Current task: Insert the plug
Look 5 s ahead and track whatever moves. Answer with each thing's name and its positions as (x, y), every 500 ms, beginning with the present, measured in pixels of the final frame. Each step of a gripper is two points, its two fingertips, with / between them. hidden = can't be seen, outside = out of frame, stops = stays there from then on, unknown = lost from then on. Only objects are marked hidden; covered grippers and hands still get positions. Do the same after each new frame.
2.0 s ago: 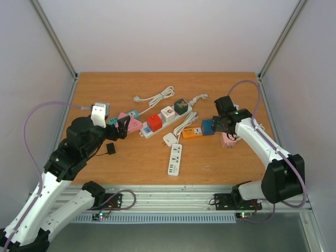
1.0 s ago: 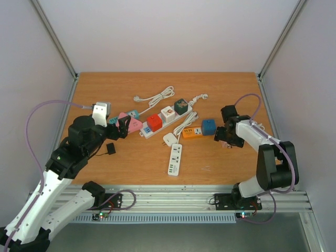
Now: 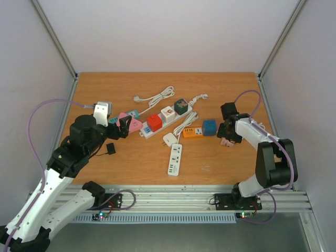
pink cube socket: (228, 139) hidden (175, 130) (158, 140) (150, 138) (144, 133) hidden hidden hidden hidden hidden
robot's left gripper: (109, 113)/(130, 117) (114, 114)/(134, 118) (131, 118)/(146, 123) (146, 132)/(157, 129) (149, 140)/(159, 134) (141, 137)/(151, 134) (118, 125)/(131, 122) (115, 125)/(127, 123) (113, 130)/(125, 127) stops
robot's right gripper: (222, 136)/(234, 137) (220, 127)/(234, 128) (175, 133)/(184, 124) (156, 147)/(160, 133) (149, 144)/(152, 130) (150, 144)/(157, 125) (162, 144)/(176, 130) (165, 145)/(180, 133) (165, 147)/(179, 135) (163, 149)/(177, 137) (163, 150)/(177, 138)

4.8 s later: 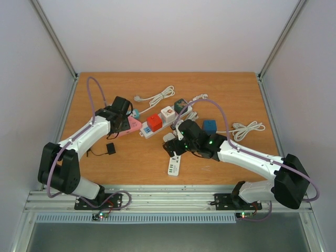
pink triangular power strip: (129, 124) (129, 124) (130, 122) (130, 119) (131, 117) (131, 117) (130, 117) (130, 116) (127, 119) (123, 124) (122, 125)
teal power strip: (124, 117) (124, 115) (123, 112) (123, 109) (123, 107) (123, 106) (122, 106) (122, 106) (120, 109) (115, 116) (114, 116)
robot's left gripper: (112, 128)/(124, 125) (112, 130)/(124, 126) (112, 127)/(124, 124) (114, 125)/(126, 121) (115, 123)/(126, 119) (115, 123)/(126, 119) (111, 122)/(127, 117) (113, 124)/(124, 120) (112, 125)/(123, 121) (106, 135)/(118, 130) (102, 136)/(117, 130)

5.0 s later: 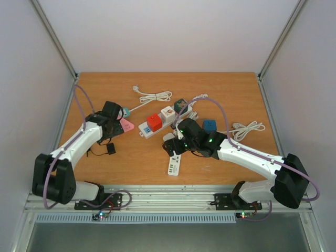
black power adapter: (111, 149) (111, 149) (111, 149) (111, 148) (114, 144) (120, 124) (126, 111) (127, 108) stops
robot's left gripper: (102, 136)/(117, 130) (102, 151)/(112, 146) (107, 150)/(116, 146) (108, 148)/(115, 145) (109, 146)/(116, 142) (115, 123)/(120, 117) (124, 113)/(125, 105) (125, 112)/(125, 104) (125, 112)/(124, 104) (125, 113)/(125, 106) (120, 121)/(123, 106)
robot's right gripper: (163, 149)/(177, 139) (163, 150)/(177, 139) (162, 149)/(176, 139) (162, 149)/(175, 139) (161, 148)/(175, 139) (153, 137)/(167, 130) (129, 130)/(139, 120) (125, 121)/(133, 113) (124, 121)/(134, 109) (124, 117)/(132, 108) (127, 116)/(130, 111)

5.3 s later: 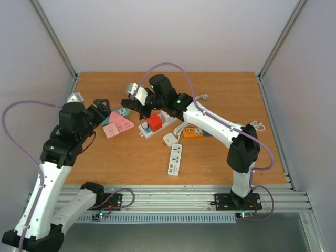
pink cube socket: (111, 131) (111, 131) (111, 131) (111, 131) (111, 131) (111, 131) (113, 131) (118, 134) (121, 135) stops
black power adapter: (127, 103) (122, 109) hidden hidden hidden hidden hidden hidden hidden hidden hidden
teal power strip: (114, 116) (114, 116) (114, 116) (114, 116) (114, 116) (114, 116) (115, 116) (119, 118) stops
robot's left gripper: (95, 113)/(107, 101) (76, 105)/(90, 95) (93, 105)/(105, 95) (98, 102)/(109, 96) (103, 110)/(114, 105) (106, 113)/(116, 109) (109, 112)/(117, 110) (116, 116)/(123, 114) stops
robot's right gripper: (127, 109)/(128, 103) (129, 115)/(127, 110) (129, 122)/(126, 118) (133, 129)/(131, 125) (131, 123)/(129, 119) (131, 125)/(128, 120) (132, 125)/(129, 121) (138, 128)/(135, 124) (138, 129)/(134, 125) (138, 126)/(135, 123) (138, 129)/(132, 121)

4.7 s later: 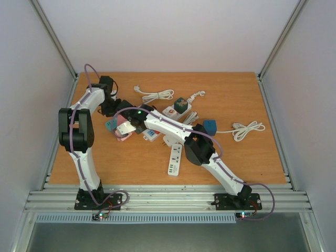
robot's left gripper: (116, 116)/(123, 114) (114, 115)/(123, 113) (111, 107)/(122, 105) (126, 121)/(137, 124) (133, 123)/(141, 130) (135, 123)/(138, 126) (134, 122)/(137, 125) (131, 121)/(135, 124) (129, 120)/(136, 123) (124, 104)/(139, 107) (119, 112)/(135, 114)
robot's right gripper: (138, 126)/(135, 122) (140, 129)/(132, 117) (146, 127)/(140, 111) (173, 110)/(186, 99) (179, 112)/(193, 109) (179, 113)/(193, 110) (179, 114)/(193, 112) (178, 115)/(192, 112) (179, 118)/(193, 115) (177, 127)/(189, 123) (167, 144)/(177, 137)

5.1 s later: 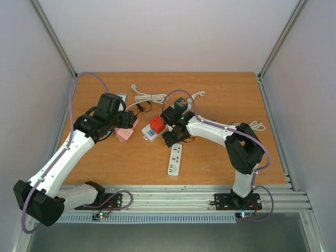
white square charger: hidden hidden hidden hidden hidden hidden (163, 131) (156, 128) (155, 128) (153, 117) (152, 102)
robot's left gripper: (117, 114)/(133, 116) (113, 111)/(129, 113) (113, 111)/(129, 113) (114, 111)/(130, 113) (113, 111)/(129, 113) (113, 111)/(129, 113) (119, 114)/(134, 115) (144, 123)/(153, 120) (153, 124)/(155, 123) (151, 112)/(152, 111) (146, 90)/(147, 91)
robot's right gripper: (167, 145)/(177, 137) (168, 148)/(176, 139) (168, 147)/(174, 139) (166, 146)/(172, 136) (165, 146)/(171, 135) (165, 145)/(170, 136) (161, 137)/(167, 127) (155, 138)/(158, 125) (154, 138)/(157, 124) (155, 130)/(166, 113) (159, 101)/(165, 98)

